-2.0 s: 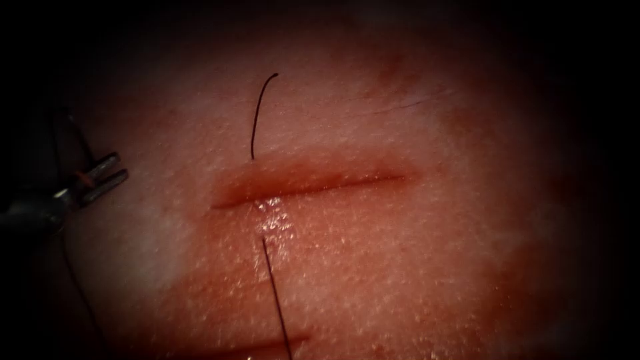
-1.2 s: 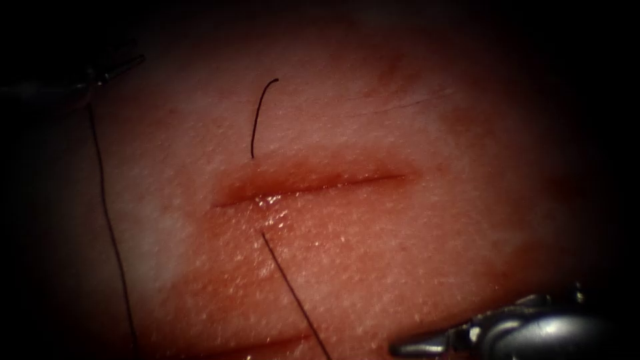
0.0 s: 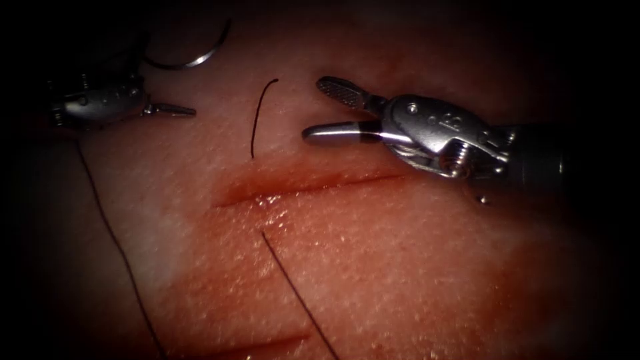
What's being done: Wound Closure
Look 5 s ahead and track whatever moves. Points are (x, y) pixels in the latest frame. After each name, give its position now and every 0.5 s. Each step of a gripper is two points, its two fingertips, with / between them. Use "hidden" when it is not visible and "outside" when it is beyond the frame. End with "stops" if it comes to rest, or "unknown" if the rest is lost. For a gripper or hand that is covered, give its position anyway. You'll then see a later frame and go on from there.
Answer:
black suture thread: (183, 212) (180, 204) (180, 204) (180, 204) (180, 204) (179, 203) (177, 203) (175, 202) (172, 202) (173, 201) (180, 199)
left gripper: (146, 35)/(195, 112) (138, 57)/(188, 142) (161, 103)/(196, 164) (206, 150)/(231, 207) (321, 265)/(322, 318) (334, 281)/(331, 321) (318, 266)/(317, 293) (302, 252)/(302, 264) (296, 255)/(295, 267) (296, 245)/(293, 278) (304, 216)/(299, 301)
right gripper: (318, 82)/(303, 134) (267, 62)/(258, 84) (253, 57)/(249, 68) (250, 40)/(238, 76) (313, 9)/(304, 51) (317, 51)/(315, 99) (303, 111)/(307, 168) (288, 172)/(299, 237) (252, 168)/(265, 234) (238, 166)/(249, 221) (256, 169)/(261, 193)

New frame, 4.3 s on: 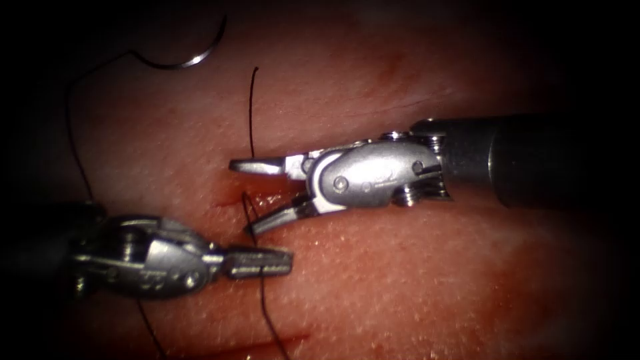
black suture thread: (170, 202) (177, 200) (185, 198) (189, 196) (189, 196) (180, 198) (153, 191) (147, 188) (146, 185) (153, 184) (166, 185)
left gripper: (293, 257)/(291, 269) (301, 228)/(297, 292) (310, 208)/(304, 316) (326, 249)/(322, 344) (377, 297)/(368, 359) (328, 305)/(330, 318) (161, 252)/(165, 263) (130, 236)/(134, 247) (132, 229)/(136, 241) (147, 209)/(151, 221) (179, 192)/(181, 204)
right gripper: (230, 165)/(245, 232) (249, 168)/(256, 204) (265, 167)/(266, 177) (263, 146)/(264, 154) (263, 148)/(264, 157) (264, 153)/(265, 162) (271, 175)/(279, 230) (261, 162)/(268, 206) (248, 141)/(250, 159) (223, 144)/(223, 153) (191, 154)/(193, 174)

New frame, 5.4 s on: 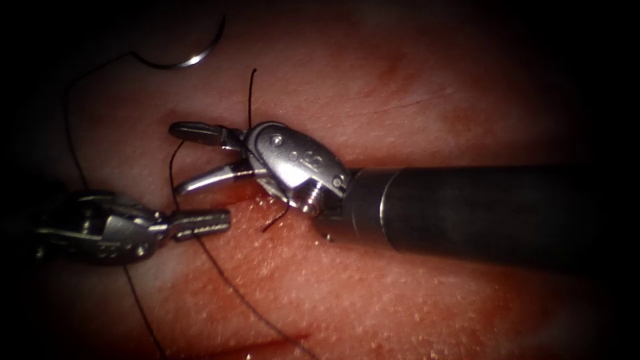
black suture thread: (181, 188) (179, 190) (169, 195) (165, 199) (167, 197) (169, 196) (171, 195) (179, 192) (193, 194) (207, 202) (204, 197)
left gripper: (229, 214)/(229, 225) (257, 263)/(257, 275) (239, 260)/(238, 273) (185, 151)/(185, 165) (195, 113)/(195, 126) (193, 125)/(193, 137) (191, 138)/(191, 149) (200, 161)/(200, 171) (228, 206)/(228, 216) (262, 237)/(261, 246) (265, 208)/(265, 218)
right gripper: (169, 128)/(175, 192) (165, 123)/(162, 182) (177, 155)/(181, 211) (188, 191)/(203, 242) (192, 228)/(208, 261) (184, 211)/(205, 253) (176, 194)/(202, 244) (190, 150)/(208, 191) (200, 129)/(206, 165) (221, 138)/(211, 179) (238, 120)/(218, 159)

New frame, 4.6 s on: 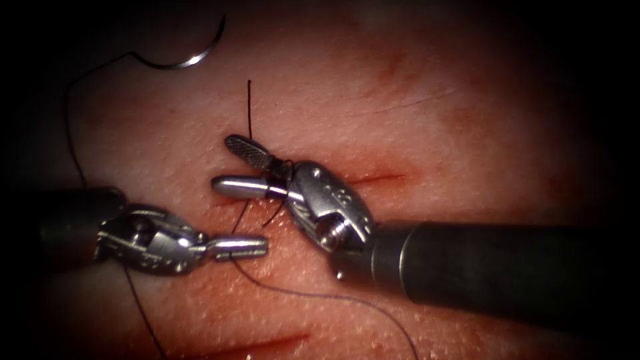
black suture thread: (209, 203) (203, 195) (198, 189) (196, 187) (196, 190) (189, 188) (183, 173) (190, 169) (194, 170) (196, 173) (196, 175)
left gripper: (268, 242)/(267, 251) (265, 199)/(264, 209) (261, 164)/(261, 175) (256, 158)/(256, 169) (250, 160)/(250, 172) (235, 110)/(236, 122) (231, 21)/(232, 31) (239, 1)/(240, 11) outside outside outside
right gripper: (226, 140)/(212, 183) (240, 116)/(220, 153) (250, 93)/(223, 127) (238, 84)/(214, 113) (229, 96)/(221, 106) (240, 137)/(233, 147) (249, 186)/(243, 195) (249, 218)/(242, 226) (253, 231)/(246, 238) (257, 269)/(249, 277) (254, 287)/(245, 295)

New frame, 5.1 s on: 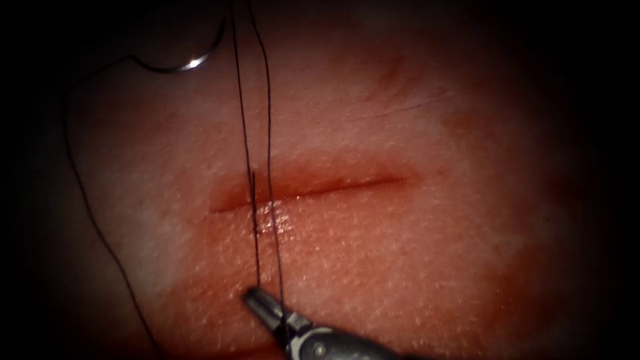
black suture thread: (196, 175) (199, 175) (201, 176) (230, 173) (241, 182) (224, 207) (229, 211) (235, 216) stops
left gripper: outside outside outside (246, 0)/(248, 0) (185, 73)/(187, 85) (150, 158)/(150, 174) (184, 197)/(184, 211) (219, 235)/(219, 248) (234, 256)/(234, 268) (204, 224)/(204, 236) (211, 208)/(211, 219)
right gripper: (253, 288)/(244, 296) (257, 286)/(248, 294) (250, 307)/(234, 329) (271, 294)/(239, 351) (319, 247)/(291, 312) (399, 184)/(390, 248) (315, 185)/(310, 231) (230, 187)/(230, 214) (166, 191)/(170, 204) (199, 228)/(205, 240) (230, 275)/(239, 282)

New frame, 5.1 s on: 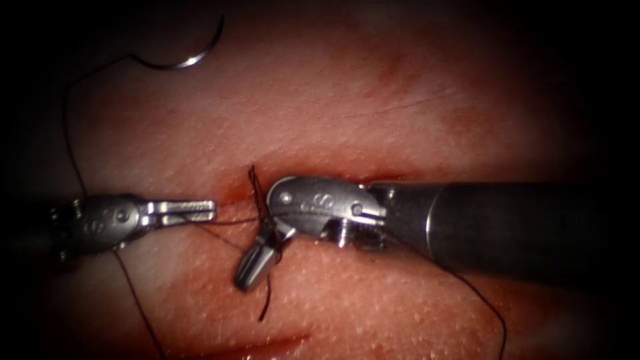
black suture thread: (235, 215) (234, 220) (232, 224) (211, 220) (185, 215) (164, 210) (166, 209) (167, 208) (170, 209) (175, 213) (180, 216)
left gripper: (214, 205)/(214, 216) (210, 214)/(210, 225) (207, 222)/(207, 233) outside outside outside outside outside outside outside (284, 271)/(280, 288)
right gripper: (236, 284)/(246, 291) (239, 299)/(247, 305) (241, 315)/(249, 319) (242, 273)/(250, 278) (243, 217)/(250, 224) (242, 169)/(250, 177) (235, 156)/(242, 164) (229, 143)/(235, 150) (222, 133)/(229, 147) (213, 127)/(225, 160) (205, 121)/(222, 172)

